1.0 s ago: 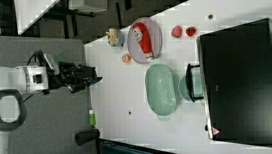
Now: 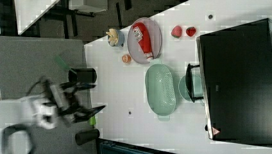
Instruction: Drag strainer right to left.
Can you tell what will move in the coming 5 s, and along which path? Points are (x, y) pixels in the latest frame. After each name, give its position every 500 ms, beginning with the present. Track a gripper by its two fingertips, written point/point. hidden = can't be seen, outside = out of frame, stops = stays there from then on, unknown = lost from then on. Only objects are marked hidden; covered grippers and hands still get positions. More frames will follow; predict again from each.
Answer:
green oval strainer: (161, 90) (161, 90) (161, 90) (159, 90) (154, 90) (147, 91) (135, 93) (127, 94) (121, 94) (115, 95) (112, 95)
black two-finger gripper: (96, 86)/(106, 106) (136, 86)/(142, 105) (157, 85)/(159, 102) (158, 86)/(161, 102) (150, 85)/(153, 101) (140, 84)/(142, 100) (129, 86)/(134, 101) (122, 87)/(126, 102) (117, 88)/(119, 103) (113, 89)/(113, 103) (107, 89)/(109, 103)

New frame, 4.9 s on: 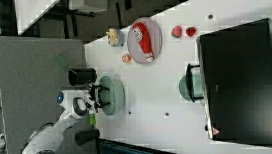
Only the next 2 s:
black two-finger gripper: (110, 89)/(111, 103) (100, 88)/(102, 102) (95, 86)/(100, 103) (108, 85)/(119, 108) (115, 85)/(129, 111)

